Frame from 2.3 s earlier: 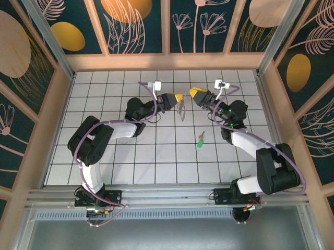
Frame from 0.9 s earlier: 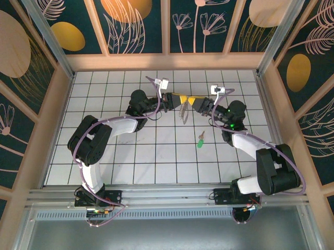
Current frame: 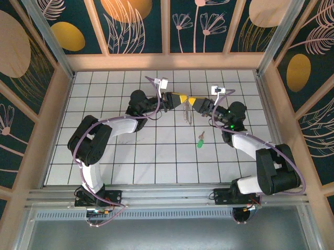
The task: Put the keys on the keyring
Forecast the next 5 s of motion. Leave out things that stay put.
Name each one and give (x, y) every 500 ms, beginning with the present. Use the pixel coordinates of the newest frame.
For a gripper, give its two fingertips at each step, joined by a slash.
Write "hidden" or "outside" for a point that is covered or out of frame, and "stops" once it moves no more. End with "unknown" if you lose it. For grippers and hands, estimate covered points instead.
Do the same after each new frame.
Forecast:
metal keyring holder with small rings: (188, 111) (185, 111) (184, 110) (186, 111) (186, 110) (185, 109) (184, 107) (182, 106) stops
robot's left gripper: (186, 97)/(186, 97) (186, 97)/(186, 97) (186, 96)/(186, 96) (186, 96)/(186, 96) (185, 96)/(185, 96) (181, 95)/(182, 96) (177, 91)/(177, 91) (178, 92)/(178, 92) (180, 93)/(180, 93) stops
robot's right gripper: (190, 99)/(191, 98) (189, 99)/(190, 98) (189, 98)/(189, 97) (189, 97)/(189, 97) (189, 97)/(189, 97) (189, 95)/(189, 95) (187, 94)/(187, 94) (187, 92)/(187, 92) stops

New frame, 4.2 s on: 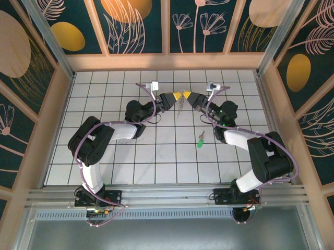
metal keyring holder with small rings: (181, 104) (181, 105) (181, 106) (180, 106) (180, 107) (180, 107) (179, 106) (179, 106) (178, 107) (177, 110) (175, 112)
robot's left gripper: (180, 94)/(180, 94) (181, 95)/(181, 95) (178, 95)/(178, 96) (178, 93)/(179, 93) (179, 93)/(179, 94) (179, 94)/(179, 94) (179, 95)/(180, 95) (179, 95)/(180, 95) (180, 95)/(180, 95) (180, 95)/(180, 95) (177, 100)/(177, 100)
robot's right gripper: (185, 92)/(185, 92) (185, 92)/(185, 92) (185, 92)/(185, 92) (183, 93)/(183, 93) (183, 93)/(183, 93) (183, 93)/(183, 93) (183, 93)/(183, 93) (183, 93)/(183, 93) (182, 93)/(183, 93) (182, 93)/(184, 94) (197, 98)/(202, 100)

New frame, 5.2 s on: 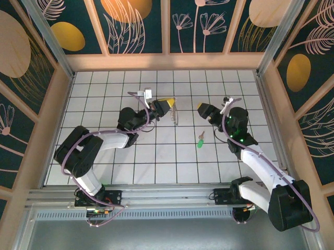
robot's left gripper: (173, 100)/(173, 100) (169, 104)/(169, 104) stops
robot's right gripper: (199, 104)/(207, 108) (201, 128)/(210, 133) (202, 132)/(210, 136) (202, 134)/(210, 136) (200, 135)/(206, 136) (201, 136)/(204, 136) (200, 136)/(204, 137) stops

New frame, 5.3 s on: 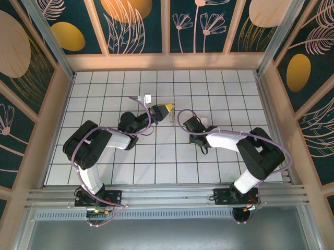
metal keyring holder with small rings: (173, 116) (172, 116) (173, 116) (173, 116) (173, 116) (172, 115) (170, 114) (166, 111) (163, 110) stops
key with green tag: (200, 140) (200, 140) hidden hidden hidden hidden (179, 140) stops
robot's left gripper: (172, 105)/(172, 105) (172, 105)/(172, 105) (172, 105)/(172, 105) (172, 104)/(172, 104) (172, 104)/(172, 104) (171, 104)/(172, 104) (169, 102)/(169, 102) (162, 98)/(162, 98) stops
robot's right gripper: (200, 136)/(200, 136) (192, 133)/(193, 133) (193, 138)/(201, 140) (198, 142)/(202, 143) (179, 141)/(186, 141) (183, 134)/(191, 135) (180, 136)/(186, 137) (177, 135)/(183, 137) (176, 136)/(181, 138) (179, 138)/(180, 138) (179, 138)/(181, 139)

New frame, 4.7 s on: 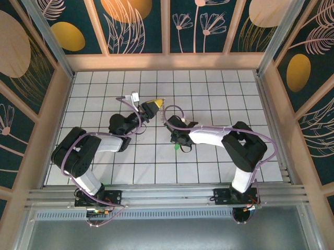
metal keyring holder with small rings: (163, 111) (164, 112) (164, 113) (164, 113) (165, 113) (168, 112) (170, 111) (173, 111) (179, 111) stops
key with green tag: (179, 142) (179, 142) (179, 142) (179, 143) (182, 137) (190, 124) (197, 111) (195, 106) (194, 107) (191, 105) (193, 104)
robot's left gripper: (161, 100)/(161, 100) (162, 101)/(162, 101) (162, 102)/(162, 102) (163, 102)/(163, 102) (163, 102)/(163, 102) (163, 102)/(163, 102) (167, 101)/(167, 101) (173, 101)/(173, 101) (179, 99)/(179, 99) (181, 103)/(181, 103) (180, 100)/(180, 100)
robot's right gripper: (179, 138)/(181, 139) (179, 138)/(181, 139) (180, 138)/(181, 138) (180, 139)/(181, 139) (180, 139)/(181, 140) (184, 133)/(184, 133) (199, 103)/(199, 103) (196, 101)/(196, 101) (193, 104)/(193, 104) (190, 101)/(190, 101) (195, 98)/(195, 98)

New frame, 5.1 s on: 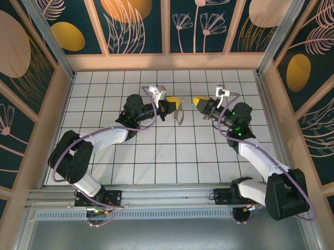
metal keyring holder with small rings: (179, 113) (181, 113) (181, 111) (182, 109) (183, 109) (182, 111) (183, 111) (184, 111) (185, 110) (184, 111) (182, 112)
key with green tag: (194, 104) (194, 105) (197, 106) (198, 104) (196, 101) (189, 99) (187, 100) stops
robot's right gripper: (195, 98)/(195, 98) (195, 99)/(195, 99) (198, 100)/(198, 100) (200, 100)/(200, 100) (198, 97)/(198, 97) (190, 92)/(190, 92) (186, 92)/(186, 92) (185, 92)/(186, 92) (187, 92)/(188, 92) (188, 96)/(188, 96) (189, 96)/(189, 96)

